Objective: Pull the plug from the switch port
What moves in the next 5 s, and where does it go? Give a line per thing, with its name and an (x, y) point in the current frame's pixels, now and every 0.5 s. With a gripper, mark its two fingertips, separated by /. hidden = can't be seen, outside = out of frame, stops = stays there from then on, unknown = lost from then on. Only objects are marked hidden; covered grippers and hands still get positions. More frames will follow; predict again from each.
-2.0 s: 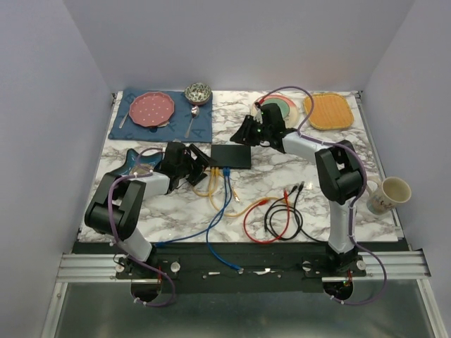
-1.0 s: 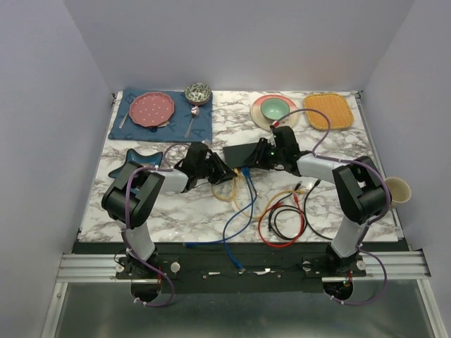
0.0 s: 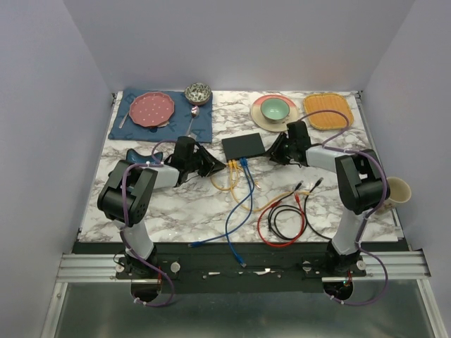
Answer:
black network switch: (243, 146) (243, 146) (243, 146) (242, 149) (239, 155) stops
short yellow cable: (230, 177) (230, 177) (229, 177) (224, 178) (222, 186) stops
long yellow cable: (258, 194) (258, 194) (258, 194) (254, 194) (248, 201) stops
blue ethernet cable: (230, 213) (230, 213) (229, 213) (219, 214) (216, 218) stops
blue ethernet cable: (239, 213) (239, 213) (236, 213) (223, 213) (219, 216) stops
robot's left gripper: (223, 167)/(225, 165) (221, 174)/(223, 172) (219, 177)/(222, 174) (215, 173)/(218, 169) (212, 173)/(216, 168) (211, 170)/(216, 164) (219, 175)/(223, 169) (222, 172)/(225, 166) (224, 172)/(227, 168) stops
robot's right gripper: (265, 155)/(270, 159) (255, 178)/(263, 181) (251, 183)/(252, 184) (240, 198)/(241, 198) (239, 218)/(242, 217) (259, 187)/(267, 185) (237, 154)/(238, 154) (232, 158)/(234, 158) stops

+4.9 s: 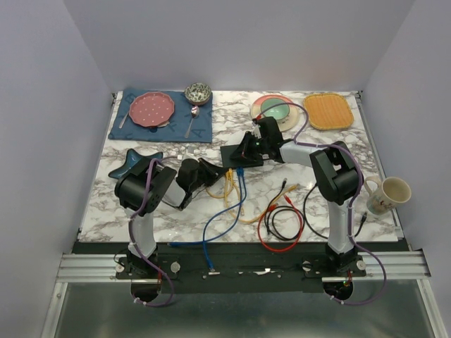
short yellow cable: (224, 189) (224, 189) (224, 190) (224, 188) (224, 188) (224, 188) (224, 188) (224, 188) (224, 189) (219, 198) (216, 200)
robot's left gripper: (227, 170)/(227, 170) (227, 170)/(227, 170) (227, 175)/(227, 175) (216, 177)/(220, 172) (221, 169)/(227, 163) (228, 172)/(231, 169) (228, 171)/(231, 168) (229, 169)/(230, 167) (230, 169)/(230, 169) (224, 181)/(224, 181) (202, 174)/(212, 165)
robot's right gripper: (231, 158)/(231, 158) (235, 166)/(236, 166) (229, 168)/(230, 168) (237, 162)/(238, 162) (239, 155)/(239, 155) stops

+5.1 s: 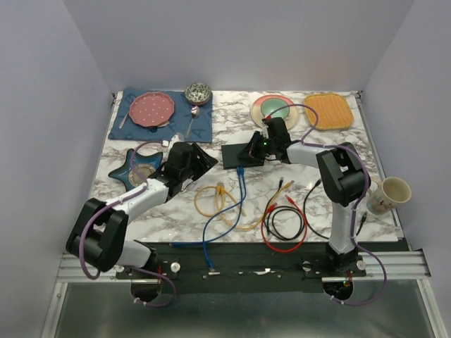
blue ethernet cable: (218, 218) (221, 218) (221, 218) (221, 218) (221, 218) (220, 221) (214, 229) (207, 234) (196, 228) stops
robot's left gripper: (207, 169)/(217, 161) (240, 174)/(245, 170) (235, 174)/(239, 169) (236, 170)/(238, 166) (237, 167)/(237, 167) (237, 168)/(237, 168) (234, 178)/(234, 178) (220, 184)/(220, 184) (216, 171)/(223, 165) (238, 178)/(243, 173) (237, 175)/(240, 170)
robot's right gripper: (240, 156)/(240, 156) (243, 156)/(243, 156) (244, 155)/(244, 155) (244, 155)/(244, 155) (244, 155)/(244, 155) (244, 155)/(244, 155) (244, 155)/(245, 155) (251, 159)/(251, 159) stops

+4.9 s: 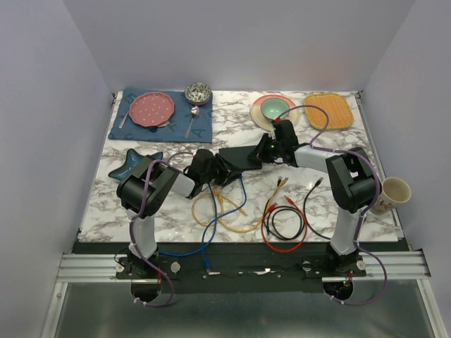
blue ethernet cable: (222, 220) (222, 220) (220, 219) (219, 219) (217, 220) (216, 221) (214, 224) (204, 236) (205, 245) (208, 249) (214, 253)
robot's left gripper: (238, 175)/(241, 170) (237, 173)/(238, 169) (239, 169)/(239, 169) (239, 168)/(239, 168) (238, 169)/(238, 169) (234, 174)/(234, 174) (237, 179)/(237, 179) (221, 192)/(221, 192) (200, 186)/(215, 183) (186, 172)/(207, 167) (212, 179)/(231, 180)
robot's right gripper: (249, 158)/(249, 158) (249, 157)/(249, 157) (248, 157)/(249, 157) (245, 166)/(245, 166) (244, 171)/(244, 171) (242, 171)/(242, 172) (243, 170)/(243, 170) (256, 169)/(257, 169) (270, 164)/(277, 165) (277, 160)/(285, 161) (283, 175)/(291, 177)

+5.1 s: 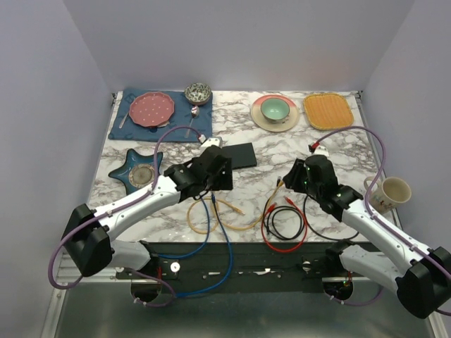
short yellow cable: (210, 211) (210, 211) (243, 207) (275, 195) (275, 195) (275, 195) (275, 195) (275, 195) (275, 193) (276, 188) (276, 188)
long yellow cable: (247, 209) (247, 209) (256, 206) (297, 183) (297, 183) (297, 183) (297, 183) (297, 183) (299, 183) (305, 183) (307, 183)
blue ethernet cable: (192, 230) (192, 230) (205, 231) (239, 220) (239, 220) (239, 220) (239, 220) (239, 221) (243, 219) (256, 214) (280, 204)
blue ethernet cable: (215, 254) (215, 254) (220, 256) (236, 261) (236, 261) (236, 261) (236, 261) (234, 261) (245, 243) (277, 206) (298, 213)
red cable: (284, 227) (284, 227) (286, 227) (297, 232) stops
coiled black cable: (284, 219) (284, 219) (286, 219) (296, 222) stops
curved black cable: (327, 218) (327, 218) (329, 218) (340, 220) stops
robot's left gripper: (210, 182)/(230, 182) (178, 218)/(196, 214) (222, 215)/(228, 215) (286, 193)/(288, 193) (265, 176)/(277, 177) (224, 204)/(244, 210) (237, 226)/(255, 240) (243, 231)/(257, 245) (254, 238)/(254, 238) (297, 192)/(297, 192) (336, 184)/(336, 184)
robot's right gripper: (285, 178)/(292, 179) (286, 182)/(293, 184) (287, 178)/(294, 180) (291, 165)/(298, 166) (295, 163)/(302, 164) (294, 167)/(301, 169) (293, 172)/(301, 174) (294, 174)/(301, 176) (293, 174)/(300, 176) (309, 148)/(316, 150) (349, 143)/(357, 147)

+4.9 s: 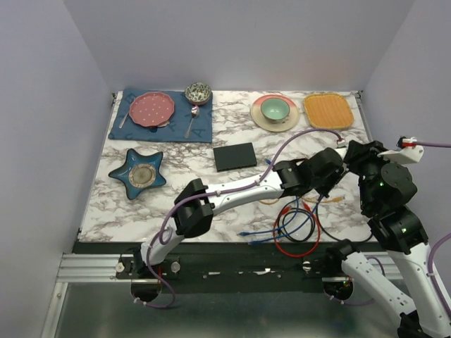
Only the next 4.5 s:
black network switch: (235, 156) (235, 156) (235, 156) (235, 156) (235, 156) (226, 160) (220, 169) (218, 174) stops
robot's left gripper: (332, 184)/(332, 184) (295, 184)/(306, 190) (240, 142)/(260, 140) (204, 161)/(216, 154) (203, 168)/(213, 160) (205, 169)/(215, 161) (200, 177)/(209, 169) (192, 184)/(204, 175) (182, 163)/(201, 155) (189, 166)/(209, 161)
robot's right gripper: (348, 140)/(357, 145) (323, 149)/(330, 152) (297, 150)/(303, 152) (265, 149)/(265, 149) (258, 144)/(258, 144) (248, 155)/(248, 155) (241, 173)/(241, 173) (243, 184)/(243, 184) (257, 160)/(269, 160) (261, 166)/(281, 164)

